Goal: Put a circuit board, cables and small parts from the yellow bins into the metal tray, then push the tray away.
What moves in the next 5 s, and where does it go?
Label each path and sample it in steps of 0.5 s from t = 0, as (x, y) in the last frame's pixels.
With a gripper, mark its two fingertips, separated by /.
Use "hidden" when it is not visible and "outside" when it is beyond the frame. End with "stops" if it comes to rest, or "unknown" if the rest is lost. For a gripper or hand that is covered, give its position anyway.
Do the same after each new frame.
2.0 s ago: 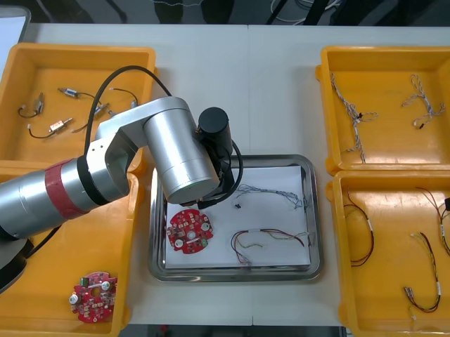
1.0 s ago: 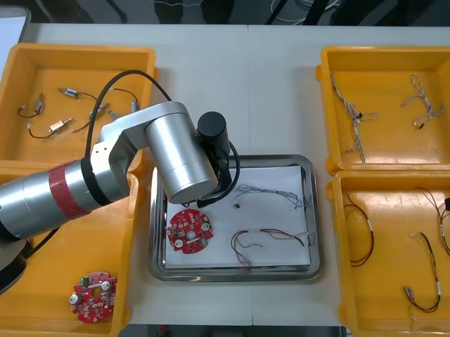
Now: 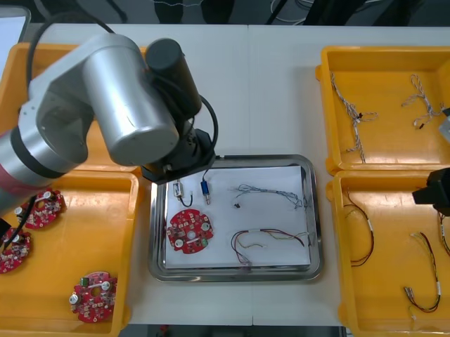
robot's left gripper: (203, 167)/(178, 176) (147, 144)/(120, 149) (94, 147)/(67, 152) (49, 158)/(22, 165) (27, 173)/outside (26, 178)/outside stops
robot's right gripper: (413, 198)/(438, 194) (353, 190)/(372, 176) (296, 215)/(308, 191) (279, 250)/(277, 221) (261, 271)/(257, 243) (254, 280)/(252, 253) (245, 294)/(245, 268) (232, 292)/(233, 266) (236, 294)/(236, 268) (236, 287)/(236, 276) (233, 274)/(233, 265)

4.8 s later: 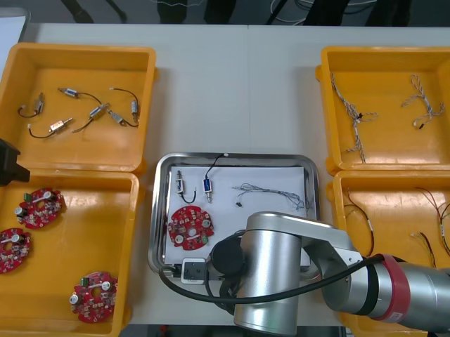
metal tray: (236, 216) (236, 203) (242, 185) (239, 175) (238, 153) (244, 132) (246, 112) (243, 98) (240, 87) (239, 79) (238, 74)
blue solenoid with wire: (208, 183) (206, 173) (215, 157) (213, 147) (213, 127) (218, 106) (223, 87) (219, 75) (215, 67) (215, 58) (214, 54)
robot's right gripper: (234, 280)/(234, 271) (235, 265)/(235, 257) (242, 246)/(242, 239) (240, 237)/(240, 229) (238, 210)/(238, 203) (243, 187)/(243, 180) (243, 165)/(244, 159) (242, 148)/(242, 142) (239, 137)/(239, 131) (236, 125)/(236, 119) (236, 126)/(236, 111)

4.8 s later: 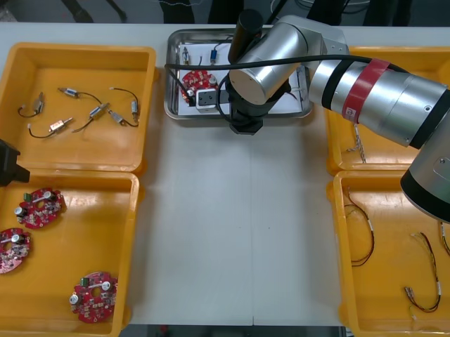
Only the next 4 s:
robot's right gripper: (236, 121)/(236, 116) (235, 131)/(235, 111) (232, 149)/(233, 129) (247, 164)/(253, 140) (274, 150)/(292, 131) (341, 135)/(366, 129) (396, 153)/(423, 153) (422, 185)/outside (423, 194)/outside

